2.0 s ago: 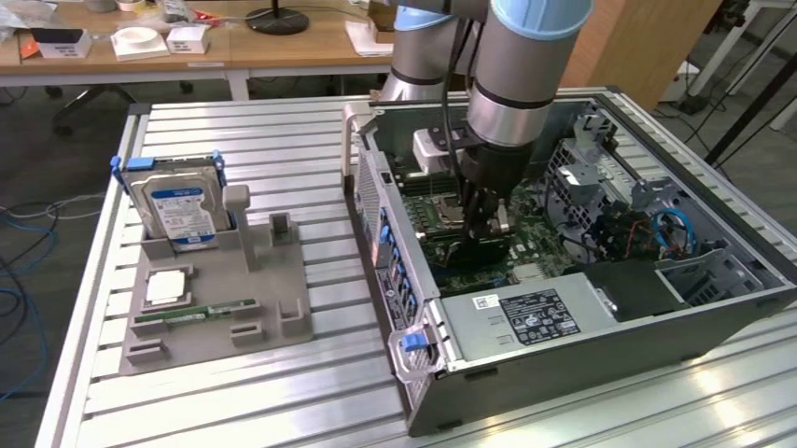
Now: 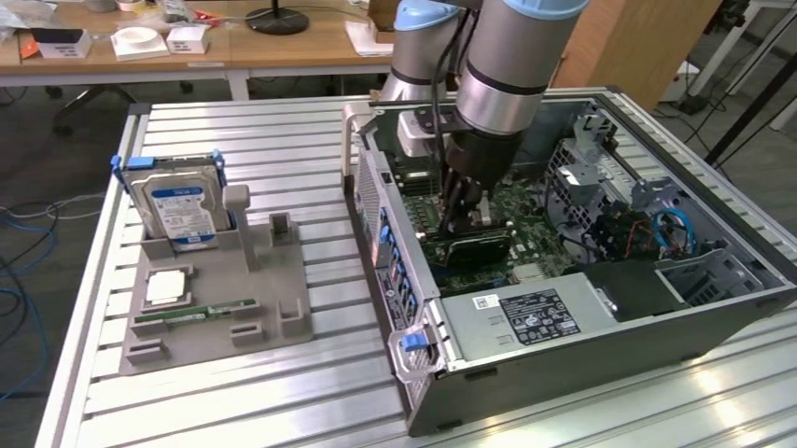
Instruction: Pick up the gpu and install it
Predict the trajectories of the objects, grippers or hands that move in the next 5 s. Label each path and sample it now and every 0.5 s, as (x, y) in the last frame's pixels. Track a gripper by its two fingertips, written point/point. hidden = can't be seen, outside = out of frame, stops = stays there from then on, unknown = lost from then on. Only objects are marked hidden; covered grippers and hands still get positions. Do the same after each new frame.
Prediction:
gripper: (447, 237)/(447, 237) (439, 236)/(439, 236) (433, 235)/(433, 235) (428, 234)/(428, 234) (424, 233)/(424, 233) (419, 233)/(419, 233) (414, 233)/(414, 234) (404, 235)/(404, 236) (406, 235)/(406, 235) (410, 227)/(410, 228) (406, 226)/(406, 226)

